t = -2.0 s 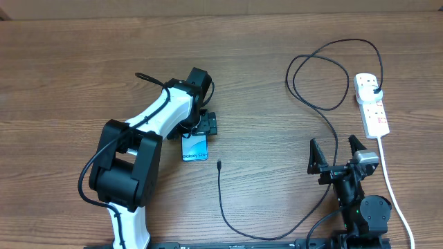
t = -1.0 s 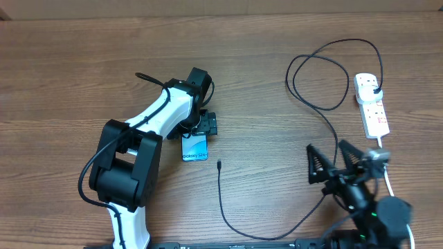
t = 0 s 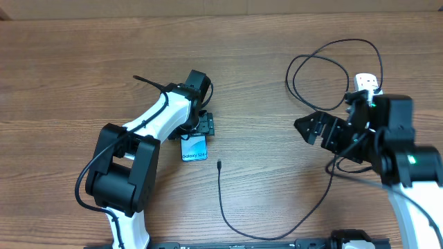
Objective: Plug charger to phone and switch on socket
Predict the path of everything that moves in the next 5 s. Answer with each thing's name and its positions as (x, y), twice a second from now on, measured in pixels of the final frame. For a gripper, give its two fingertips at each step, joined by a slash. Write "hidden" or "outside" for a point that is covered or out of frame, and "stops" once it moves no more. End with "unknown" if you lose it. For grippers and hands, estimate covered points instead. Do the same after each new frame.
blue Galaxy smartphone: (195, 136) (196, 136) (198, 136) (206, 136) (214, 136) (217, 135) (217, 134) (217, 131) (217, 125) (217, 113) (216, 105)
robot's left gripper: (180, 135)/(206, 132) (182, 135)/(205, 132) (190, 134)/(212, 132) (208, 137)/(226, 135) (210, 137)/(228, 134) (210, 135)/(228, 132) (210, 134)/(229, 131) (210, 134)/(228, 131) (212, 132)/(231, 126) (228, 120)/(229, 114) (228, 102)/(229, 97)
robot's right gripper: (296, 125)/(324, 136) (259, 137)/(285, 146) (217, 150)/(241, 153) (200, 152)/(222, 154) (207, 151)/(218, 152) (209, 148)/(219, 150) (213, 147)/(221, 149) (216, 144)/(218, 145) (218, 138)/(218, 138) (217, 125)/(217, 125) (216, 119)/(216, 119)

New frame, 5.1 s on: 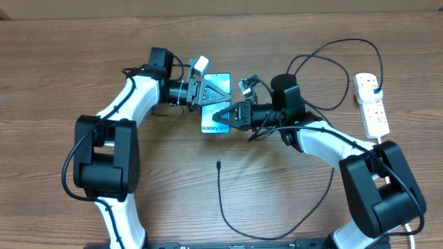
blue Galaxy smartphone: (216, 103) (212, 105) (199, 125) (195, 143) (199, 150) (202, 149) (203, 147) stops
robot's left gripper: (228, 101)/(229, 96) (227, 97)/(227, 97) (207, 126)/(207, 126) (201, 140)/(201, 140) (205, 152)/(206, 152) (210, 146)/(210, 146) (209, 145)/(209, 145) stops
robot's right gripper: (216, 119)/(216, 119) (214, 120)/(218, 122) (225, 127)/(238, 137) (236, 120)/(257, 129) (239, 118)/(261, 127) (239, 118)/(261, 126) (239, 118)/(261, 126) (239, 118)/(261, 127) (238, 130)/(260, 140) (238, 133)/(260, 144) (238, 133)/(260, 144)

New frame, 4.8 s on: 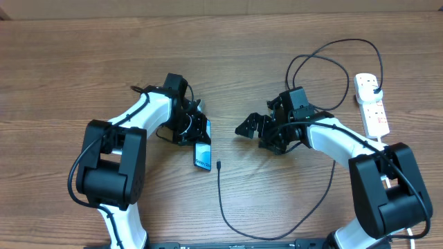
robot's right gripper: (238, 133)/(260, 144) (238, 133)/(260, 144) (238, 133)/(260, 144) (238, 133)/(260, 144) (238, 134)/(260, 145) (245, 139)/(274, 149) (216, 152)/(249, 157) (213, 151)/(240, 155) (212, 155)/(239, 158) (214, 156)/(238, 160) (215, 171)/(233, 175)

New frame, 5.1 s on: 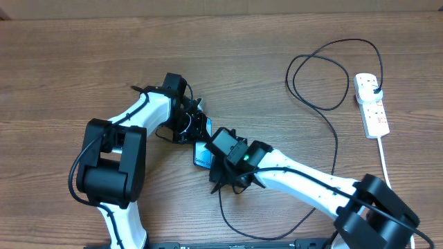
blue Galaxy smartphone: (203, 143) (193, 119) (191, 115) (191, 115) (191, 115) (191, 115) (191, 115) (192, 114) (191, 113) (187, 111) (183, 109)
black charger cable plug: hidden hidden hidden hidden hidden hidden hidden hidden (195, 155) (191, 138) (188, 120)
robot's left gripper: (209, 141)/(209, 141) (201, 115)/(202, 115) (200, 111)/(200, 111) (200, 111)/(200, 111) (200, 111)/(200, 111) (200, 111)/(200, 111) (200, 111)/(200, 111) (202, 110)/(202, 110) (199, 108)/(199, 108) (194, 105)/(194, 105) (194, 105)/(194, 105)
robot's right gripper: (212, 175)/(229, 177) (210, 172)/(226, 175) (213, 172)/(224, 174) (219, 173)/(221, 173) (218, 170)/(224, 171) (219, 169)/(223, 170) (219, 172)/(219, 172) (201, 171)/(201, 171) (194, 167)/(194, 167) (191, 145)/(191, 145) (189, 124)/(189, 124)

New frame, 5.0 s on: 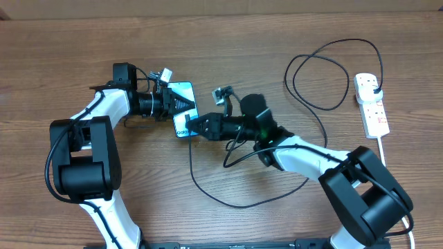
blue Galaxy smartphone: (183, 109) (185, 109) (192, 109) (199, 109) stops
black charger cable plug: (188, 120) (203, 143) (202, 160) (203, 157) stops
robot's left gripper: (194, 105)/(194, 105) (194, 104)/(194, 104) (201, 105)/(201, 105) (208, 104)/(208, 104) stops
robot's right gripper: (189, 124)/(189, 124) (204, 150)/(204, 150) (204, 167)/(204, 167) (204, 164)/(204, 164) stops

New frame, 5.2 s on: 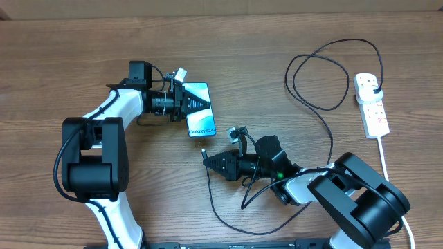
black charger cable plug: (204, 154) (204, 154) (204, 155) (204, 153) (205, 146) stops
robot's right gripper: (206, 161)/(206, 161) (206, 161)/(206, 161) (206, 162)/(206, 162) (206, 157)/(206, 157) (206, 152)/(206, 152) (206, 152)/(206, 152) (205, 153)/(205, 153) (205, 152)/(205, 152) (205, 150)/(205, 150) stops

